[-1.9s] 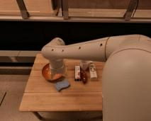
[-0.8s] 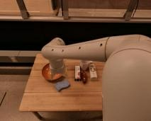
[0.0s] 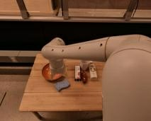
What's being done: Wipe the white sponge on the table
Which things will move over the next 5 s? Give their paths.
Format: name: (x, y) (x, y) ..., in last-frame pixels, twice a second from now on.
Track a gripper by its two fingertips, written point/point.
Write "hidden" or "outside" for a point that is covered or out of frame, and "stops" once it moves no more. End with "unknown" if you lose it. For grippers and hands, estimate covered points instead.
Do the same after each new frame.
robot's right gripper: (53, 80)/(67, 78) (52, 76)/(66, 73) (52, 78)/(66, 73) (58, 81)/(72, 79) (59, 86)/(73, 84) (54, 89)/(67, 84) (57, 87)/(67, 80) (59, 85)/(69, 79) (61, 83)/(70, 76) (60, 86)/(70, 80) (61, 86)/(67, 82)

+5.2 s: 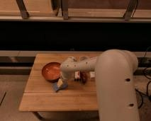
blue sponge: (60, 86) (62, 86) (68, 88) (72, 86) (68, 80) (60, 80) (55, 90) (67, 88) (73, 81) (68, 81) (59, 85)
orange-brown bowl: (53, 72) (53, 72) (53, 72) (53, 72) (52, 71) (48, 69) stops
black and white carton: (78, 73) (78, 73) (78, 73) hidden (77, 70) (75, 67) (76, 67) (76, 67) hidden (76, 67) hidden
robot's right gripper: (62, 85)/(66, 83) (63, 83)/(64, 83) (73, 87)/(74, 86) (79, 86)/(80, 86) (74, 78)/(75, 78) (63, 77)/(64, 77) (59, 88)/(60, 88) (73, 87)/(74, 86) (77, 79)/(78, 79) (71, 76)/(72, 76) (62, 80)/(63, 80)

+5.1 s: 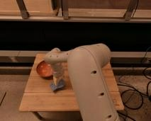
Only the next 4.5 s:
blue sponge: (58, 85) (64, 88) (70, 92) (71, 89) (69, 84) (67, 78) (57, 81) (63, 83) (66, 81) (64, 78)
robot's right gripper: (61, 83)/(62, 82) (65, 90)/(66, 90) (74, 92)/(75, 92) (78, 86)/(79, 86) (78, 80)/(79, 80) (71, 76)/(72, 76) (60, 79)/(61, 79) (64, 86)/(67, 84) (67, 78)/(77, 72) (62, 76)/(73, 68)

